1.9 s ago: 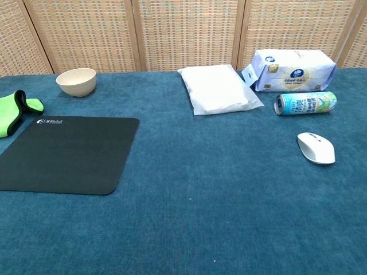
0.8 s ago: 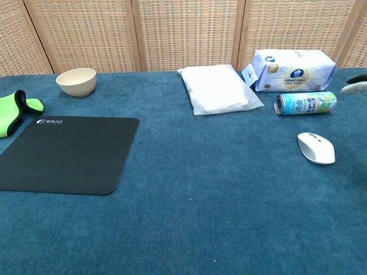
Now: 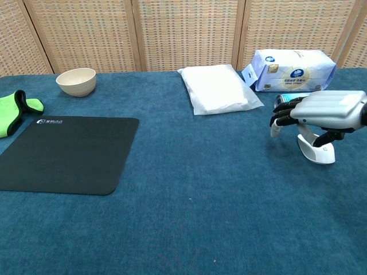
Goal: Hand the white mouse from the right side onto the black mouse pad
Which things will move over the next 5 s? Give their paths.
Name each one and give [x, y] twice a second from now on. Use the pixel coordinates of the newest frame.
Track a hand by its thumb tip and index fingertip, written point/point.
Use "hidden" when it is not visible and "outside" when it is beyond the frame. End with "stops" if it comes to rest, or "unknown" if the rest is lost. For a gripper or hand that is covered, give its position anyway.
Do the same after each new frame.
white computer mouse: [316, 148] [317, 148] [341, 157] [341, 157] [344, 158] [335, 155] [279, 154] [225, 172] [209, 173] [193, 173] [184, 171]
right robot hand: [314, 143]/[274, 136] [334, 144]/[298, 139] [366, 142]/[337, 138] [366, 160]/[318, 132] [364, 171]/[321, 143] [349, 167]/[318, 147] [295, 162]/[262, 148] [243, 173]/[206, 170] [225, 172]/[189, 174] [218, 165]/[168, 173] [250, 125]/[183, 128]

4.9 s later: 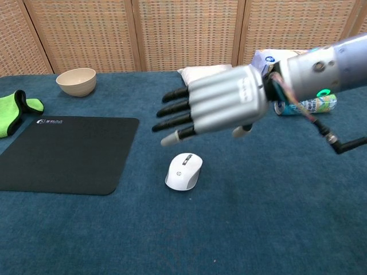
white computer mouse: [184, 171] [184, 171] [184, 171] [184, 171] [184, 171] [184, 171] [170, 167] [148, 151] [95, 155] [62, 158] [65, 160]
left robot hand: outside outside [0, 83]/[39, 47] [66, 126]/[131, 103] [131, 158]/[203, 155] [151, 171]/[215, 178] [154, 172]/[184, 174] [131, 158]/[162, 157] [76, 161]/[108, 159] [43, 164]/[74, 161] [43, 163]/[89, 162]
right robot hand: [233, 135]/[162, 143] [358, 65]/[322, 28] outside outside outside outside outside outside outside outside outside

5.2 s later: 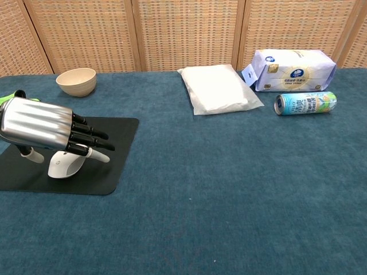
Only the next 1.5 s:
left robot hand: [43, 160]/[108, 160] [47, 104]/[104, 64] [9, 84]/[28, 7] outside

